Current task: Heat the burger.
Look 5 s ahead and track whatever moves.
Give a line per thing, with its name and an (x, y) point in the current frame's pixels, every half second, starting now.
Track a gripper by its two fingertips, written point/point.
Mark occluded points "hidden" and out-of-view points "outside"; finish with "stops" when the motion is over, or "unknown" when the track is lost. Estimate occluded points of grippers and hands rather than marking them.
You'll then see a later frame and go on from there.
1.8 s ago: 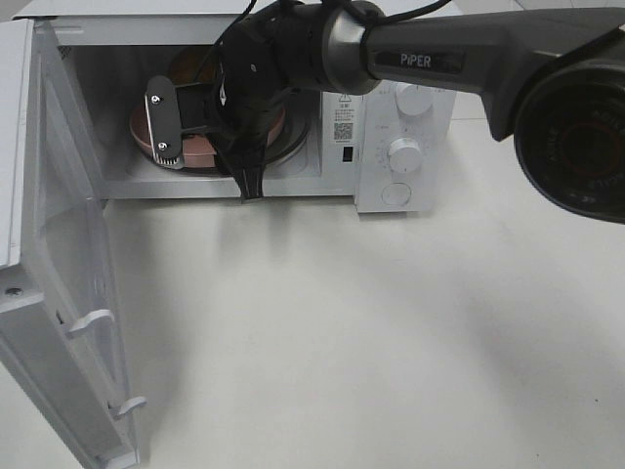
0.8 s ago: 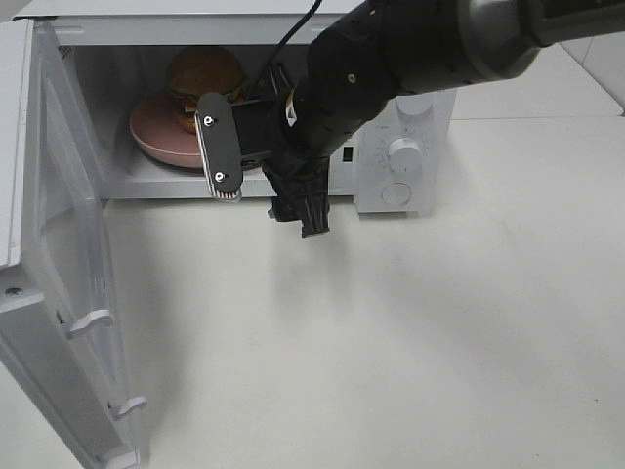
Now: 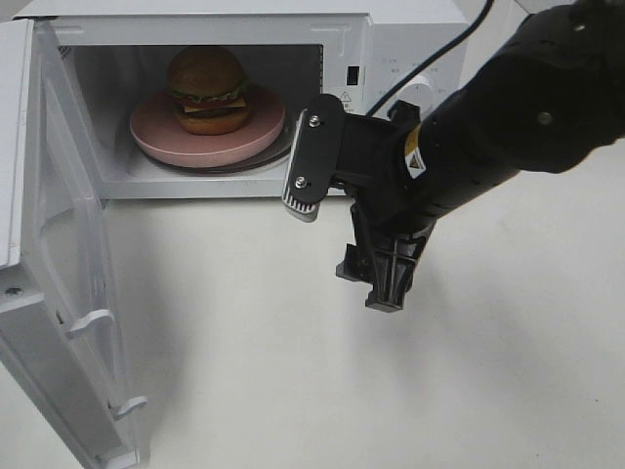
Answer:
right gripper: (346, 273)/(355, 213) (404, 306)/(417, 254) (522, 342)/(577, 262) outside outside outside outside outside outside outside outside

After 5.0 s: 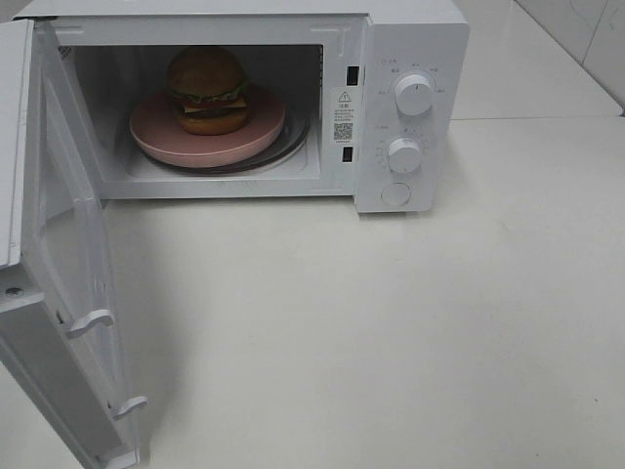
white microwave door: (57, 252) (57, 252) (57, 252) (57, 252) (57, 252) (66, 248) (116, 224) (170, 184) (196, 145) (198, 124) (198, 121)
left gripper: outside outside outside outside outside outside (57, 175)/(62, 186) (110, 154)/(116, 166) (160, 120)/(165, 132) (225, 102)/(231, 113) (277, 92)/(284, 102)

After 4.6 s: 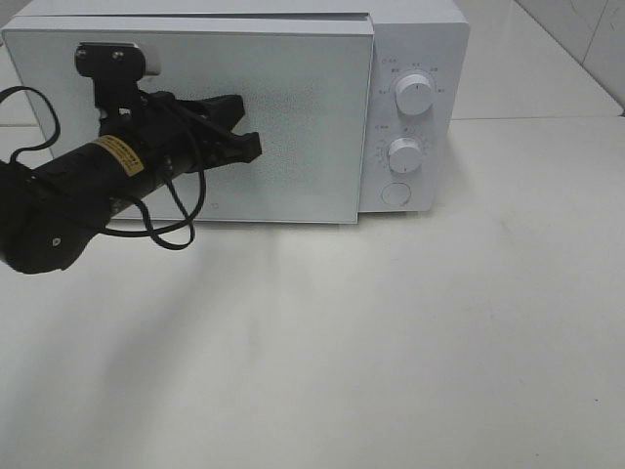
left gripper: (237, 99)/(243, 109) (287, 91)/(294, 100) (323, 94)/(330, 102) (304, 151)/(312, 156) (264, 219)/(276, 224) (151, 225)/(165, 231) outside outside outside outside outside

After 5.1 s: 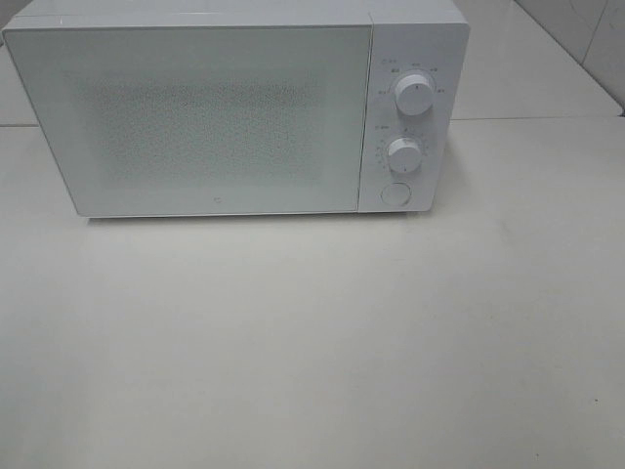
right gripper: outside outside outside outside outside (604, 151)/(622, 132) (541, 122)/(606, 107) (503, 137)/(568, 130) (465, 151)/(530, 152) (429, 162)/(494, 168) (403, 157)/(466, 160)

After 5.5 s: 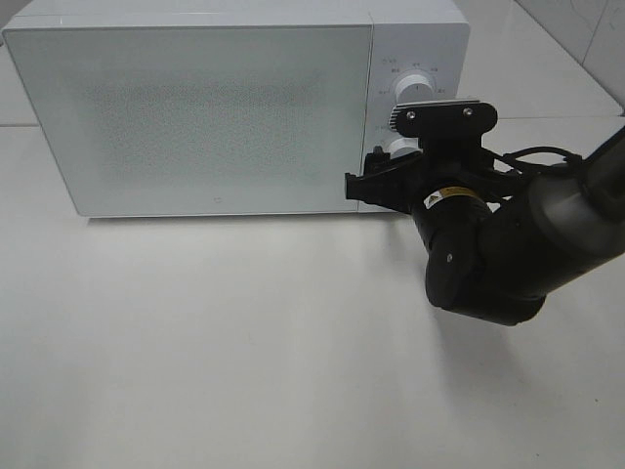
right gripper: (377, 152)/(437, 152) (370, 150)/(430, 150) (365, 152)/(426, 152) (371, 153)/(423, 153) (384, 151)/(419, 152) (388, 147)/(417, 157) (394, 142)/(413, 165) (400, 138)/(405, 169) (403, 138)/(400, 169) stops

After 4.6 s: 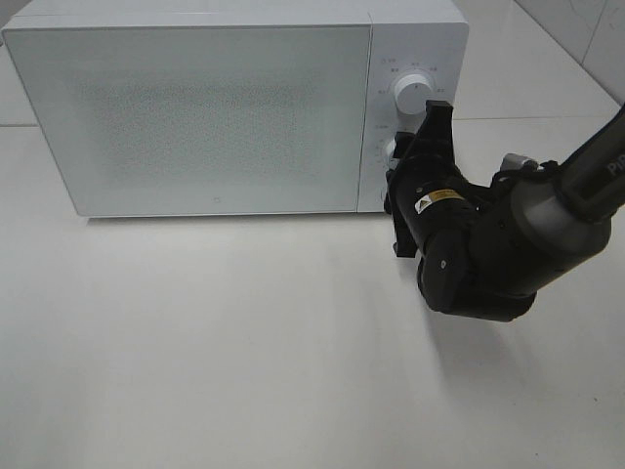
right gripper: (403, 138)/(399, 169) (402, 137)/(399, 170) (393, 123)/(394, 184) (357, 170)/(385, 231) (363, 193)/(393, 153) (421, 261)/(460, 213) (456, 301)/(500, 248) outside outside outside outside

